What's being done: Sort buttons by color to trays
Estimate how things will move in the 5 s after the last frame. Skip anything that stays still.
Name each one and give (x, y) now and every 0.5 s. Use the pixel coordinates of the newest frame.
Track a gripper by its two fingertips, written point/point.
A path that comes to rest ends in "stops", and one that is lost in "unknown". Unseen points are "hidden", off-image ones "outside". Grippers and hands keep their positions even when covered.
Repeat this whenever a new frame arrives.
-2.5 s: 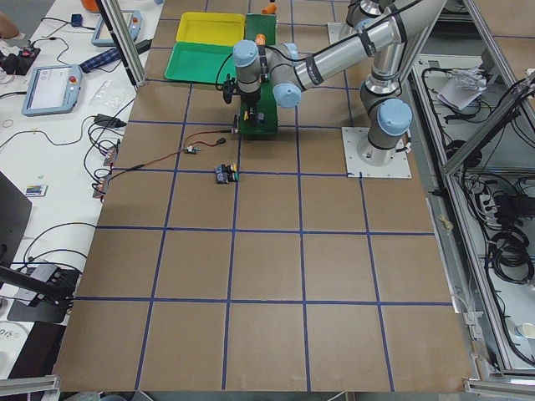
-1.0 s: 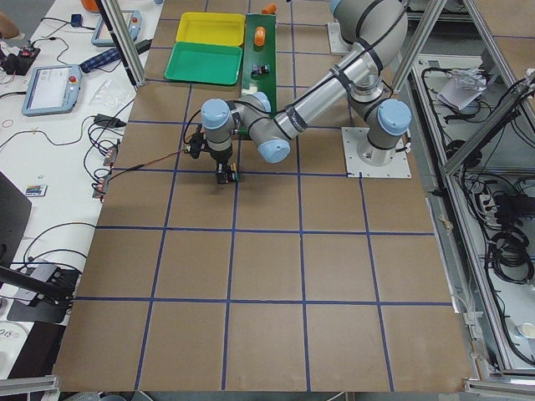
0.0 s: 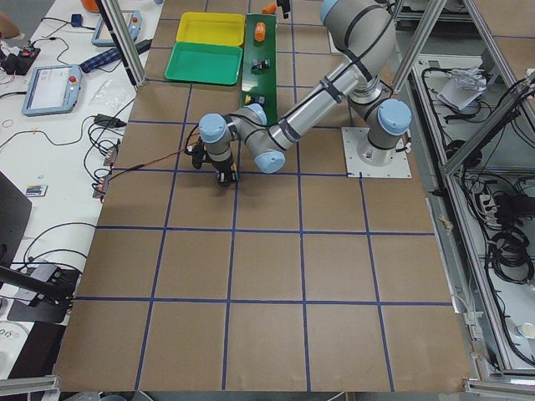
yellow push button: (255, 100) (255, 97) (255, 94) (255, 91) (255, 88) (256, 86) hidden hidden hidden hidden hidden
green push button: (261, 64) (261, 62) (261, 59) (261, 58) hidden hidden hidden hidden hidden hidden (247, 33)
green push button: (227, 178) (227, 178) (227, 178) (230, 172) (238, 148) (247, 124) (252, 115) (253, 119) (254, 118) (254, 115) (255, 112)
orange cylinder with white print: (260, 32) (260, 29) (260, 27) (260, 25) (260, 23) (260, 21) (260, 19) (260, 17) hidden hidden (260, 11)
robot's left gripper: (227, 185)/(228, 171) (228, 187)/(229, 173) (228, 186)/(229, 175) (228, 182)/(228, 174) (227, 156)/(229, 148) (244, 122)/(245, 115) (256, 121)/(257, 114) (254, 125)/(255, 117) (253, 126)/(255, 110) (235, 125)/(236, 106) (224, 149)/(224, 129)
robot's right gripper: (286, 19)/(280, 8) (283, 24)/(277, 12) (282, 28)/(277, 17) (281, 35)/(278, 25) (281, 41)/(279, 32) (280, 42)/(278, 32) (276, 49)/(274, 39) (276, 52)/(274, 43) (271, 53)/(269, 43) (267, 50)/(266, 45) (253, 42)/(252, 37)

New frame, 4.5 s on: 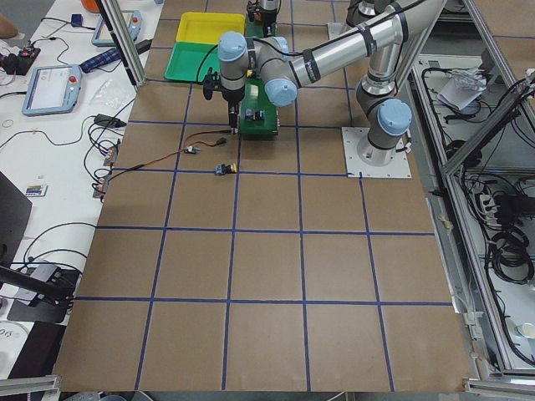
green push button: hidden (247, 33) (241, 41) (234, 49) (228, 57) (228, 57) hidden hidden (228, 57) stops
green push button: (254, 114) (255, 111) hidden hidden hidden (256, 99) (256, 96) (256, 93) (256, 89) (256, 86) (256, 83)
yellow push button: (226, 169) (226, 169) (226, 169) (226, 169) (226, 169) (228, 161) (234, 134) (242, 123) (251, 120) stops
robot's left gripper: (234, 126)/(235, 107) (224, 150)/(224, 130) (220, 171)/(220, 153) (221, 177)/(221, 160) (221, 175)/(221, 165) (219, 170)/(219, 162) (227, 134)/(228, 126) (242, 122)/(243, 115) (248, 125)/(249, 117) (247, 125)/(247, 116) (243, 123)/(245, 105)
robot's right gripper: (267, 49)/(266, 45) (252, 42)/(251, 37) (228, 47)/(227, 42) (228, 48)/(225, 37) (240, 37)/(238, 27) (264, 35)/(262, 26) (268, 43)/(267, 34) (266, 53)/(265, 44) (265, 58)/(264, 51) (258, 52)/(258, 47) (234, 32)/(233, 28)

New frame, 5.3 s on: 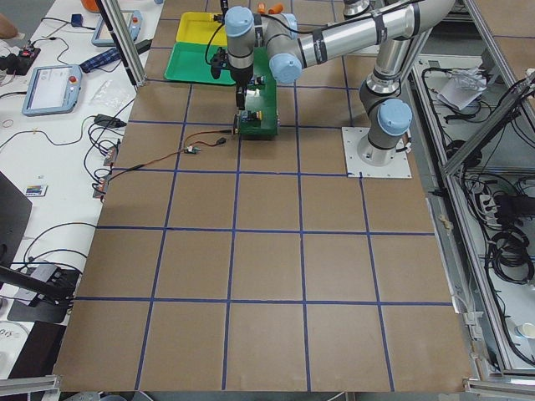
yellow push button: (222, 19) (222, 26) (222, 32) stops
green push button: (256, 81) (256, 78) (257, 75) (257, 71) (257, 68) (257, 65) (257, 62) (257, 59) (257, 56) (257, 54) (248, 49)
yellow push button: (252, 116) (252, 113) (252, 109) (252, 105) (252, 102) (252, 98) (252, 95) (253, 91) (253, 88) (253, 85) (253, 81)
robot's left gripper: (242, 110)/(244, 92) (262, 76)/(261, 57) (265, 71)/(265, 53) (267, 74)/(267, 56) (264, 78)/(264, 61) (260, 71)/(263, 55) (262, 69)/(264, 53) stops
robot's right gripper: (226, 25)/(225, 21) (231, 21)/(229, 14) (245, 22)/(243, 14) (256, 30)/(253, 21) (257, 33)/(255, 25) (259, 38)/(257, 29) (260, 40)/(257, 31) (261, 43)/(259, 34) (262, 48)/(261, 38) (261, 51)/(261, 41) (261, 56)/(260, 48)

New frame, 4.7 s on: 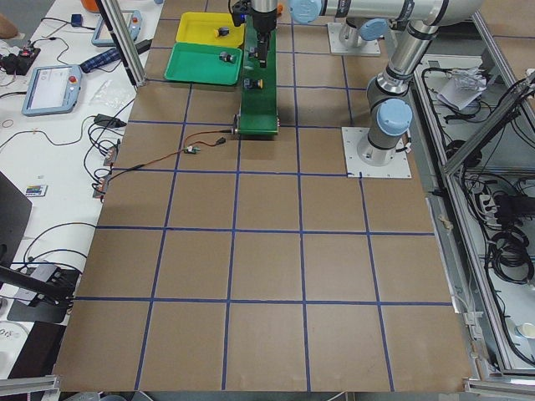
green push button: (257, 53) (244, 47) (231, 42) (220, 47) (210, 61) (206, 66) stops
yellow push button: (253, 84) (253, 80) (253, 77) (253, 75) (253, 72) (253, 69) (254, 67) (254, 64) (254, 61) stops
robot's right gripper: (261, 53)/(260, 43) (261, 57)/(260, 50) (245, 50)/(245, 46) (211, 46)/(211, 42) (209, 46)/(209, 38) (227, 41)/(226, 31) (250, 40)/(249, 30) (256, 50)/(255, 40) (256, 55)/(256, 45) (256, 62)/(255, 52) (254, 61)/(253, 55)

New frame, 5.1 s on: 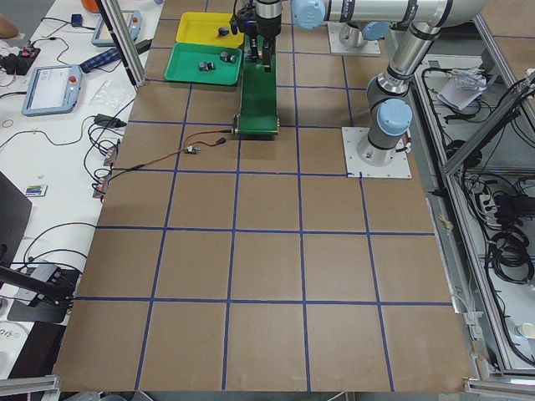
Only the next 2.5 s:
yellow push button: (254, 57) (237, 39) (221, 23) (221, 28) (222, 34) (222, 38)
robot's right gripper: (253, 60)/(252, 55) (229, 41)/(229, 36) (220, 28)/(219, 24) (222, 21)/(221, 13) outside outside

